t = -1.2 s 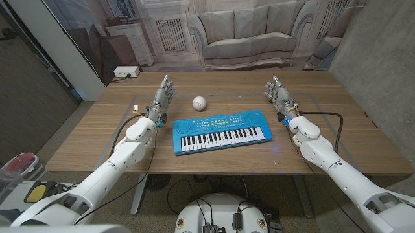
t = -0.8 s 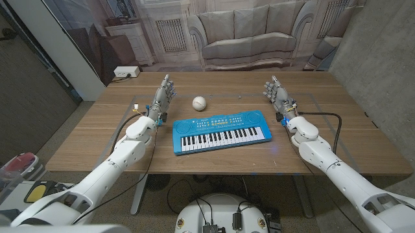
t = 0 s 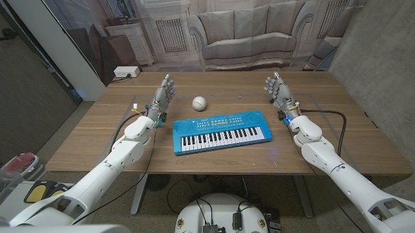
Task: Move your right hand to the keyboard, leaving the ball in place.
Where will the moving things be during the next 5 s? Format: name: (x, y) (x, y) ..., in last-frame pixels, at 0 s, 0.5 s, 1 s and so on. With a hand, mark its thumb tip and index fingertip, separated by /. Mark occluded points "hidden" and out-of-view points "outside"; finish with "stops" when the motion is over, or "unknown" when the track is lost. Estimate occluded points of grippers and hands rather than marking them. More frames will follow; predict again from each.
right robot hand: (276, 72)/(267, 78) (276, 70)/(268, 75) (276, 69)/(267, 72) (274, 67)/(265, 71) (269, 65)/(261, 67) (263, 65)/(255, 66) (259, 66)/(252, 65) (255, 67)/(249, 66) (250, 70)/(245, 66) (245, 72)/(241, 67) (240, 76)/(237, 68)

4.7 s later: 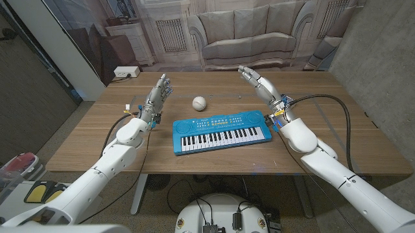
right robot hand: (243, 73)/(239, 67) (238, 78)/(236, 69) (232, 82)/(233, 71) (226, 88)/(229, 74) (221, 93)/(225, 77) (218, 96)/(221, 80) (215, 98)/(217, 83) (213, 103)/(214, 87) (210, 109)/(211, 91) (209, 113)/(210, 95) (209, 116)/(211, 98)

